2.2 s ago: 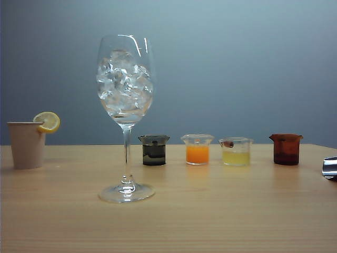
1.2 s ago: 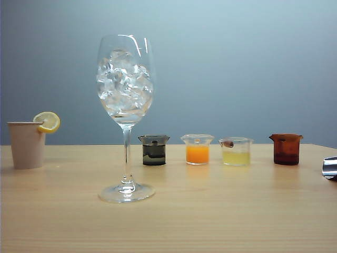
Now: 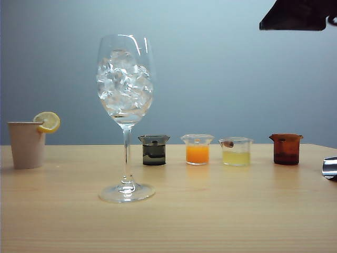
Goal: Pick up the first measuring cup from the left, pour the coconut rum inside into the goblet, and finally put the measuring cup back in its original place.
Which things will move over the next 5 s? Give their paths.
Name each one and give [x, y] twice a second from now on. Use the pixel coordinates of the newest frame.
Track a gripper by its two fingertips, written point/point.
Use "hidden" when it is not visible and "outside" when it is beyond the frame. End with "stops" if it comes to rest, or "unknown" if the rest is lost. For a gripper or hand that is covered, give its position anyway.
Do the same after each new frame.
robot's right gripper: [261, 28]/[261, 28] [238, 76]/[238, 76] [217, 115]/[218, 115] [192, 134]/[193, 134] [178, 150]/[178, 150] [166, 146]/[166, 146] [154, 150]/[160, 150] [142, 147]/[167, 150] [139, 147]/[173, 151] [139, 148]/[173, 153] [134, 154]/[169, 158]

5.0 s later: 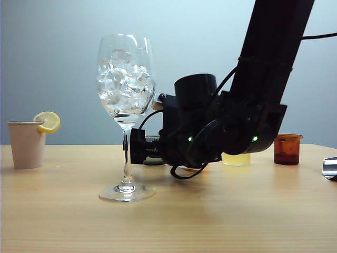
robot's right gripper: [134, 154]/[169, 158] [134, 155]/[170, 159] [130, 152]/[166, 155] [133, 149]/[169, 153] [134, 148]/[169, 153] [134, 148]/[170, 153] [134, 152]/[169, 156] [134, 152]/[169, 157] [136, 152]/[168, 157] [136, 150]/[168, 154] [141, 152]/[164, 155]

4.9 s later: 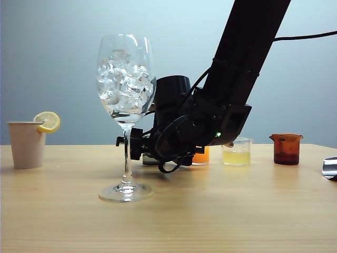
smoky gray glass measuring cup: [154, 150] [154, 150] [153, 149] [151, 149] [150, 149] [151, 147] [151, 140] [152, 133] [152, 126] [154, 118] [164, 110]
robot's right gripper: [139, 152]/[166, 155] [137, 152]/[164, 155] [141, 151]/[160, 154] [138, 153]/[157, 154] [138, 154]/[158, 154] [139, 151]/[159, 151] [140, 146]/[159, 146] [140, 139]/[160, 138] [141, 132]/[160, 131] [142, 125]/[161, 124] [152, 117]/[171, 117]

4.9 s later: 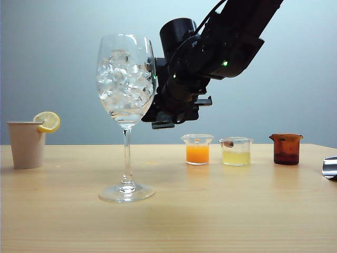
smoky gray glass measuring cup: [162, 113] [177, 85] [187, 53] [198, 20] [190, 9] [173, 8] [170, 19] [161, 23] [160, 26] [155, 26] [155, 27]
robot's right gripper: [150, 120]/[169, 120] [166, 96]/[185, 96] [175, 58]/[194, 60] [185, 26]/[204, 31] [178, 10]/[197, 20] [158, 9]/[178, 19] [159, 23]/[178, 31] [147, 30]/[166, 36] [145, 35]/[163, 39] [140, 36]/[157, 36] [141, 39]/[157, 38]

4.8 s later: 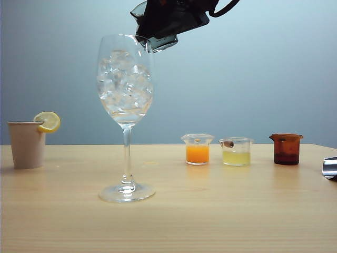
smoky gray glass measuring cup: [155, 26] [156, 30] [157, 33] [157, 34] [157, 34] [150, 30] [146, 27] [147, 27] [148, 26] [149, 24] [149, 23]
robot's right gripper: [140, 36]/[157, 36] [142, 42]/[157, 40] [144, 45]/[157, 41] [144, 46]/[157, 40] [144, 47]/[155, 39] [144, 47]/[154, 37] [138, 43]/[146, 31] [139, 44]/[146, 30] [141, 45]/[148, 30] [141, 43]/[147, 28] [143, 43]/[147, 27]

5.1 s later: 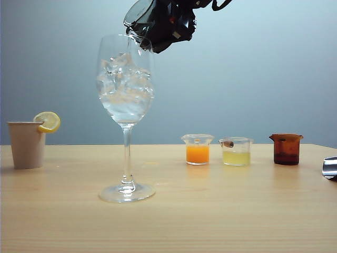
smoky gray glass measuring cup: [150, 23] [150, 22] [148, 19] [144, 17] [144, 16] [144, 15] [145, 15] [146, 14] [141, 11] [138, 9] [141, 12]
robot's right gripper: [144, 43]/[148, 26] [144, 44]/[147, 26] [144, 42]/[146, 23] [141, 39]/[142, 19] [142, 40]/[141, 18] [142, 38]/[140, 16] [144, 39]/[140, 16] [146, 39]/[141, 15] [141, 35]/[136, 11] [140, 34]/[133, 8] [142, 33]/[133, 7]

